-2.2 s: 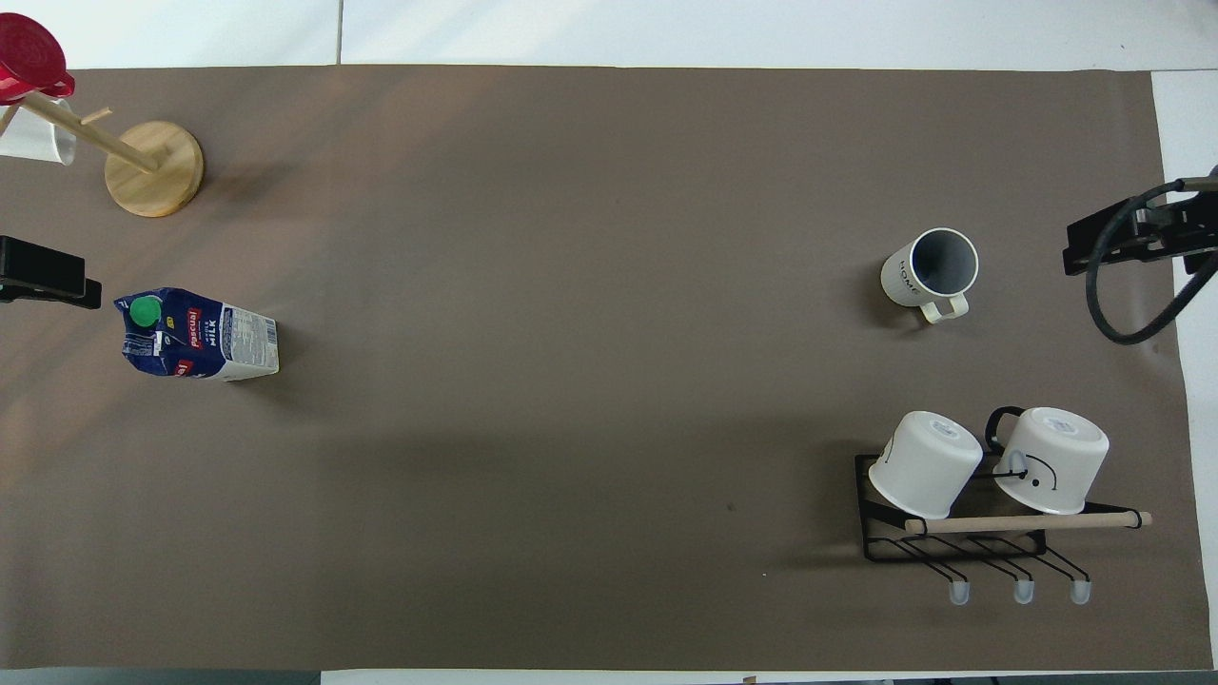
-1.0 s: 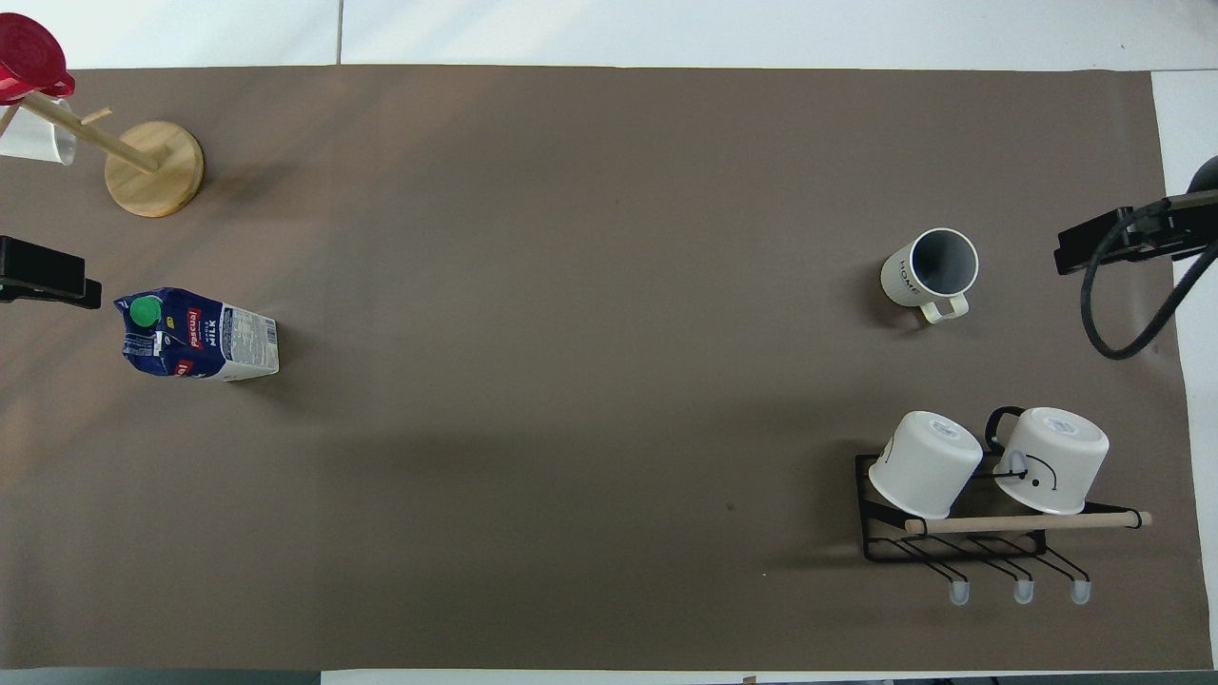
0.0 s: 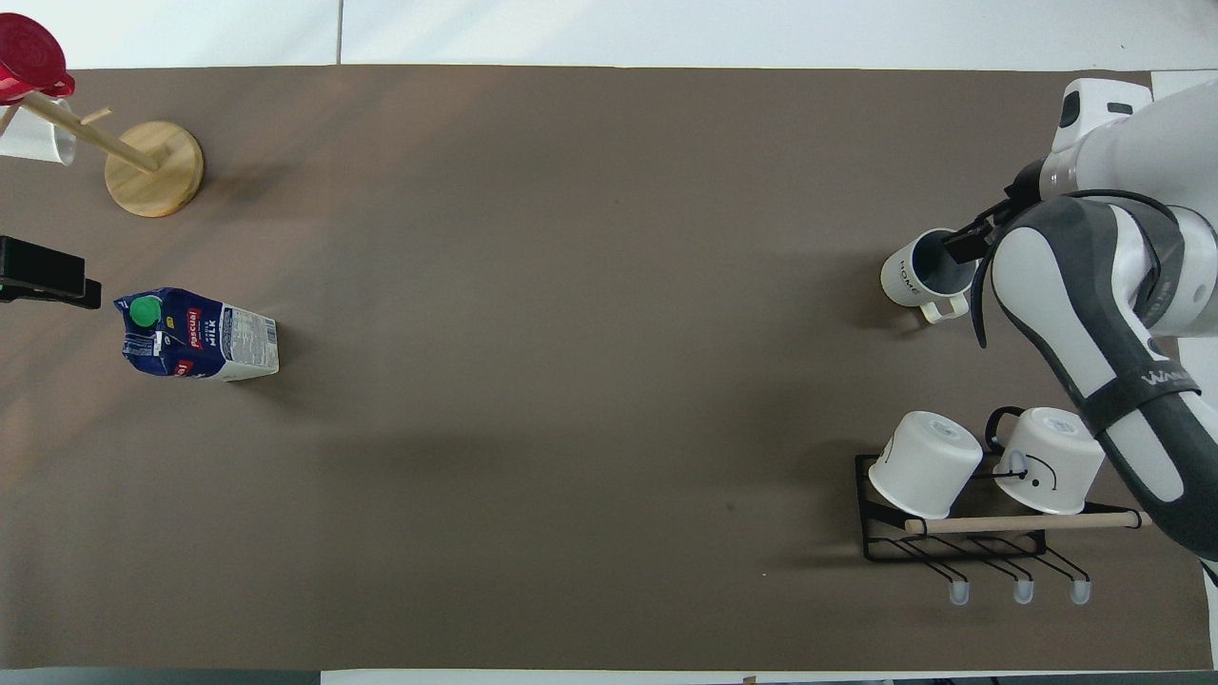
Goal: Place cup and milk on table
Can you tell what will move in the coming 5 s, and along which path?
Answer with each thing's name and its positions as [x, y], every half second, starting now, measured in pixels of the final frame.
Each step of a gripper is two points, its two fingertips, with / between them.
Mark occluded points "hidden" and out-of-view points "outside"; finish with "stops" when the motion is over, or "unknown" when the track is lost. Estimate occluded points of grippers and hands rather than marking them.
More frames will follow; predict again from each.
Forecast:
white mug with dark interior: [931, 272] [930, 272] [917, 258] [830, 252] [739, 275] [666, 308] stops
blue milk carton with green cap: [198, 337] [198, 337] [198, 337] [198, 337] [198, 337] [198, 337] [202, 324] [233, 303] [378, 310] [489, 308] hidden
robot's left gripper: [88, 292]/outside [85, 292]/outside [104, 287]/[1, 298] [165, 309]/[76, 321] [191, 318]/[111, 331] [195, 307]/[115, 319] [181, 306]/[148, 310] [198, 275]/[160, 276] [381, 292]/[344, 294] [524, 278]/[488, 285] [592, 285]/[558, 291]
robot's right gripper: [1013, 194]/[954, 240] [978, 207]/[933, 246] [948, 227]/[945, 230] [880, 217]/[877, 219] [709, 253]/[706, 255] [691, 284]/[688, 287] [697, 292]/[689, 299] [733, 255]/[670, 287] [906, 209]/[817, 222] [1118, 264]/[1013, 256] outside/[1134, 292]

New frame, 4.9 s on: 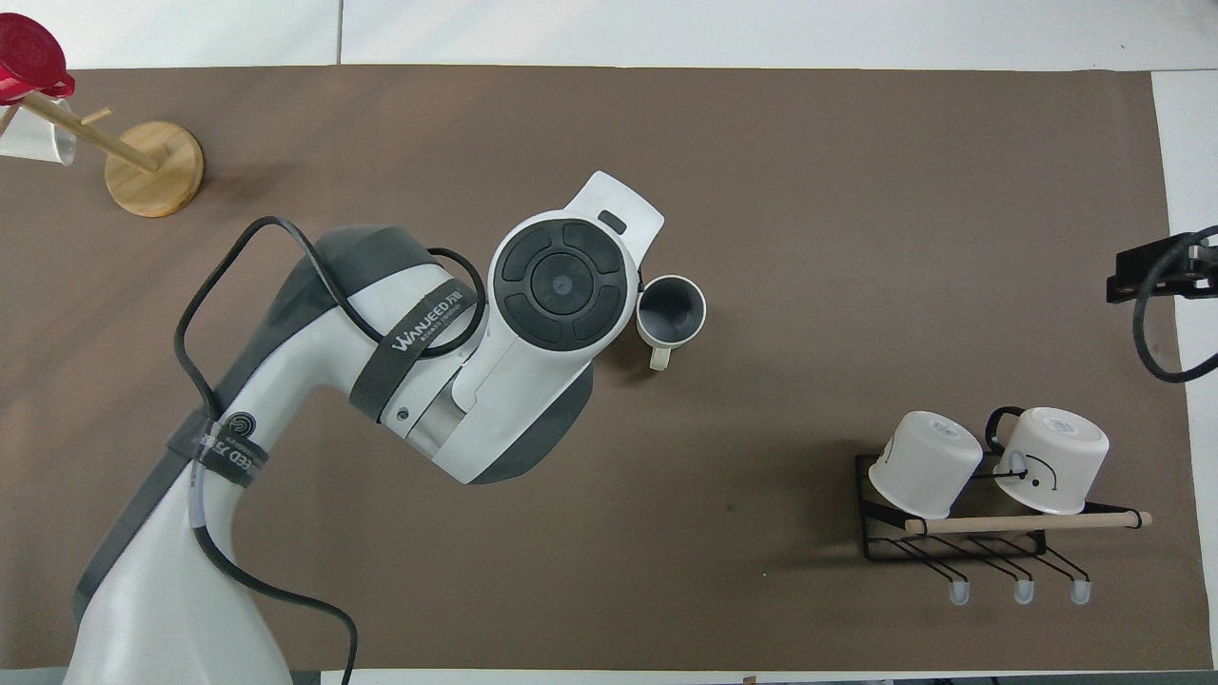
robot's left gripper: [585, 283]/[551, 289] [590, 289]/[556, 295] [593, 292]/[560, 298] [598, 288]/[565, 293] [604, 285]/[562, 292] [608, 266]/[524, 284] [442, 264]/[349, 282] [208, 244]/[108, 258] [89, 258]/outside [116, 283]/[9, 291] [117, 285]/[11, 293]
robot's right gripper: outside/[1120, 290] outside/[1112, 290] outside/[1106, 297] [1206, 275]/[1092, 284] [1201, 276]/[1088, 285] stops

